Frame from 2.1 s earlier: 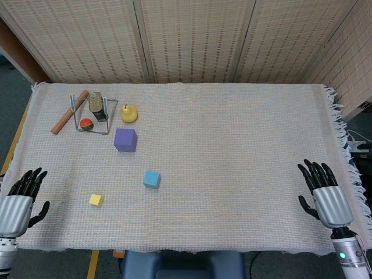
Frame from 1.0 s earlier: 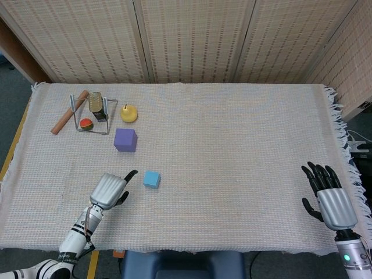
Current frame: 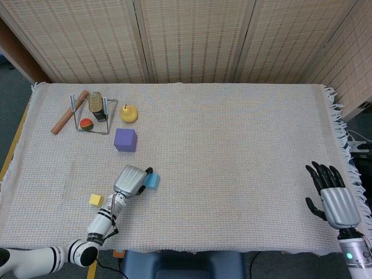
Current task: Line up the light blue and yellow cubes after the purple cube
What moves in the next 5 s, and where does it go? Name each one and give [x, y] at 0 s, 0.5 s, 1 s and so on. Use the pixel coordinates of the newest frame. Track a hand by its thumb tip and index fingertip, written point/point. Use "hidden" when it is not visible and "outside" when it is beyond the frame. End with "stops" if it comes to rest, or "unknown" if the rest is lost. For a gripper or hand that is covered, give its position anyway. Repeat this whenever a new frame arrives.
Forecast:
light blue cube: [151, 181] [129, 168] [122, 159] [124, 159] [123, 158] [123, 158] [123, 158] [123, 157] [123, 155] stops
left robot hand: [144, 187]/[152, 171] [123, 174]/[128, 158] [116, 166]/[120, 149] [119, 165]/[123, 149] [118, 165]/[122, 148] [118, 168]/[122, 150] [115, 181]/[119, 167] [115, 178]/[120, 166] [116, 174]/[123, 162] [116, 173]/[122, 160] [113, 187]/[119, 169]

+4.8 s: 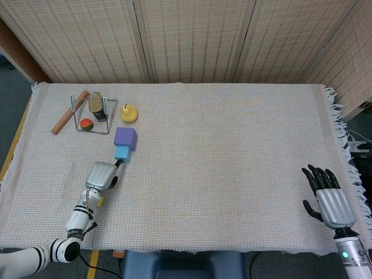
yellow cube: [96, 200] [96, 200] [96, 200] [96, 200] [96, 200] [103, 188] [119, 173] [118, 170] stops
left robot hand: [117, 177]/[123, 161] [107, 201]/[114, 181] [95, 211]/[103, 191] [94, 206]/[100, 191] [93, 205]/[96, 191] [99, 194]/[103, 180] [115, 177]/[119, 164] [114, 174]/[118, 162] [114, 173]/[118, 160] [109, 180]/[113, 167] [106, 186]/[111, 175]
right robot hand: [305, 201]/[302, 169] [302, 203]/[299, 170] [299, 206]/[296, 173] stops

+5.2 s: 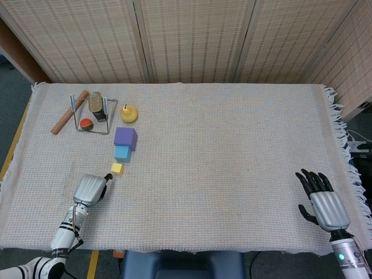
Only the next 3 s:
left robot hand: [106, 186]/[112, 177] [109, 184]/[115, 172] [110, 182]/[116, 170] [111, 180]/[117, 168] [112, 179]/[118, 168] [113, 181]/[119, 169] [112, 184]/[120, 169]

